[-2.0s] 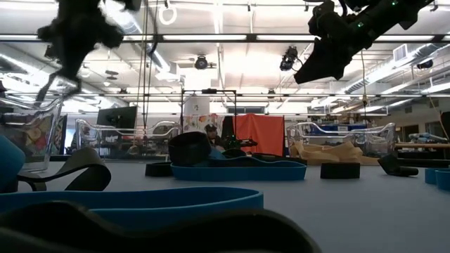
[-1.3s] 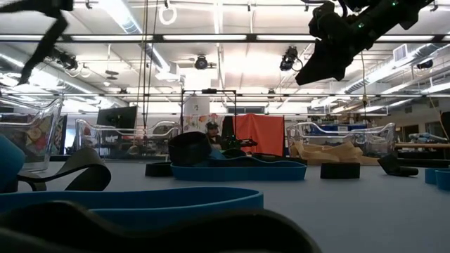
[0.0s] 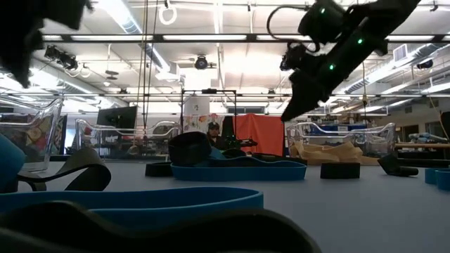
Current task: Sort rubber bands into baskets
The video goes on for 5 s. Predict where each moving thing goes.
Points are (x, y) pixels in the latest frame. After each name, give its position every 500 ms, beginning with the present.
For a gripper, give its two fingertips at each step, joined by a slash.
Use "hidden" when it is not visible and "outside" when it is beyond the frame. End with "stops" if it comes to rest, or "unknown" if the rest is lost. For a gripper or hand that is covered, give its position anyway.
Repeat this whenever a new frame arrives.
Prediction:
long black rubber band: (288, 161) (288, 161) (288, 161) (288, 161) (288, 161) (294, 162) (301, 144) (306, 118) (312, 93) (292, 83) (294, 94)
robot's left gripper: (29, 87)/(24, 82) (121, 66)/(121, 59) (142, 59)/(144, 54) (147, 55)/(150, 49) (149, 61)/(153, 56) (152, 66)/(157, 62) (156, 63)/(161, 58) (220, 56)/(227, 51) (261, 67)/(272, 63) (277, 71)/(288, 67) (277, 69)/(277, 69)
robot's right gripper: (281, 122)/(284, 121) (288, 152)/(289, 150) (289, 159)/(289, 157) (299, 162)/(298, 158) (294, 165)/(292, 158) (303, 172)/(303, 172) (306, 136)/(305, 136) (293, 70)/(293, 71) (301, 48)/(301, 48) (293, 46)/(293, 46) (285, 54)/(284, 54)

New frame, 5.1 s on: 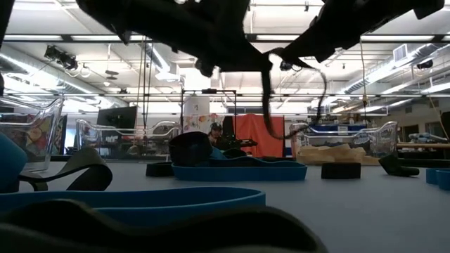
long black rubber band: (294, 96) (202, 63) (65, 51) hidden hidden hidden hidden hidden hidden hidden hidden
short wide black rubber band: (270, 162) (270, 162) (270, 162) (270, 162) (270, 162) (270, 162) (266, 160) (261, 155) (249, 133) (224, 55) (229, 36)
robot's left gripper: (270, 67)/(270, 66) (202, 37)/(202, 37) (98, 9)/(97, 8) outside outside outside outside (11, 63)/(4, 48) (108, 22)/(105, 10) (188, 40)/(193, 36) (222, 41)/(225, 33)
robot's right gripper: (285, 53)/(284, 55) (281, 44)/(278, 54) (254, 78)/(254, 88) (251, 89)/(251, 98) (254, 107)/(257, 112) (262, 131)/(267, 128) (267, 143)/(266, 137) (267, 171)/(267, 164) (242, 135)/(243, 135) (225, 31)/(224, 32) (227, 28)/(226, 29)

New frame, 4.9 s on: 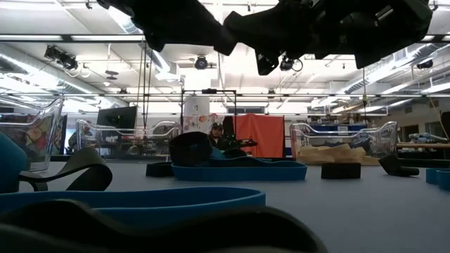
short wide black rubber band: (229, 35) (226, 41) (227, 28) (225, 29) (227, 32) (227, 40) (213, 31) (104, 44) hidden hidden hidden
robot's left gripper: (221, 41)/(224, 32) (225, 45)/(227, 28) (231, 72)/(234, 67) (236, 55)/(236, 54) (230, 73)/(233, 62) (236, 59)/(237, 52) (225, 48)/(226, 48) (101, 51)/(101, 51) outside outside outside
robot's right gripper: (227, 28)/(226, 30) (225, 32)/(224, 34) (227, 17)/(226, 19) (225, 23)/(225, 25) (227, 21)/(227, 23) (226, 35)/(226, 36) (226, 35)/(227, 45) (279, 50)/(285, 63) (310, 119)/(313, 123) (319, 135)/(319, 140) (339, 154)/(333, 155)

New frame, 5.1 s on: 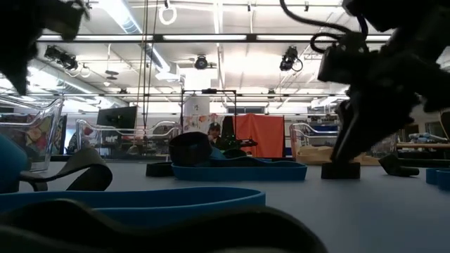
short wide black rubber band: (340, 171) (319, 152) (279, 104) (261, 65) (257, 47) (255, 32) (256, 33) (202, 49) (128, 65) (70, 65) hidden
robot's left gripper: (24, 95)/(23, 89) (121, 64)/(121, 56) (193, 49)/(196, 42) (226, 49)/(231, 39) (238, 32)/(242, 15) (243, 25)/(246, 11) (248, 16)/(248, 15) (213, 41)/(213, 41) (122, 54)/(121, 54) (27, 61)/(26, 61) outside
robot's right gripper: (342, 165)/(335, 164) (329, 172)/(328, 172) (264, 93)/(264, 94) (249, 51)/(249, 51) (246, 37)/(246, 38) (246, 23)/(246, 23) (246, 25)/(245, 29) (255, 73)/(260, 79) (265, 115)/(268, 114) (264, 125)/(266, 124) (254, 110)/(256, 113)

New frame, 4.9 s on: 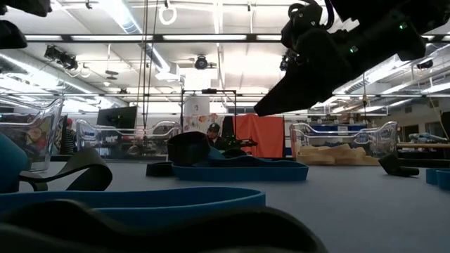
long black rubber band: (240, 159) (240, 159) (242, 150) (244, 138) (246, 127) (244, 104) (242, 79) (230, 70) (215, 64) (201, 59) (147, 53)
robot's left gripper: outside outside outside outside (43, 85)/(27, 77) (132, 45)/(126, 36) (206, 47)/(208, 43) (223, 50)/(225, 47) (223, 48)/(223, 48) (212, 29)/(212, 29) (180, 7)/(180, 7)
robot's right gripper: (254, 111)/(257, 114) (254, 155)/(258, 151) (260, 167)/(264, 164) (263, 169)/(263, 168) (240, 110)/(240, 110) (238, 52)/(238, 52) (233, 30)/(233, 31) (232, 23)/(232, 24) (233, 30)/(233, 32) (237, 46)/(239, 49) (245, 92)/(248, 93)

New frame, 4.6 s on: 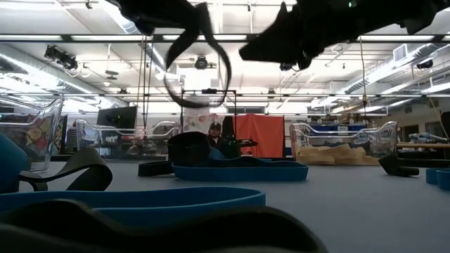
long black rubber band: (198, 58) (135, 52) (72, 46) hidden hidden hidden hidden hidden hidden hidden hidden
long black rubber band: (181, 167) (181, 167) (181, 167) (181, 167) (185, 167) (197, 162) (194, 141) (195, 113) (196, 85) (197, 62) (196, 55)
robot's left gripper: (206, 23)/(206, 23) (172, 1)/(172, 0) (96, 6)/(96, 5) outside outside outside outside outside (71, 35)/(60, 15) (149, 11)/outside (185, 68)/(186, 62)
robot's right gripper: (239, 56)/(241, 59) (245, 98)/(247, 100) (229, 138)/(233, 138) (226, 145)/(231, 145) (230, 152)/(231, 149) (232, 173)/(232, 172) (226, 117)/(226, 117) (224, 72)/(224, 73) (217, 44)/(217, 45) (212, 38)/(212, 39) (212, 34)/(212, 34)

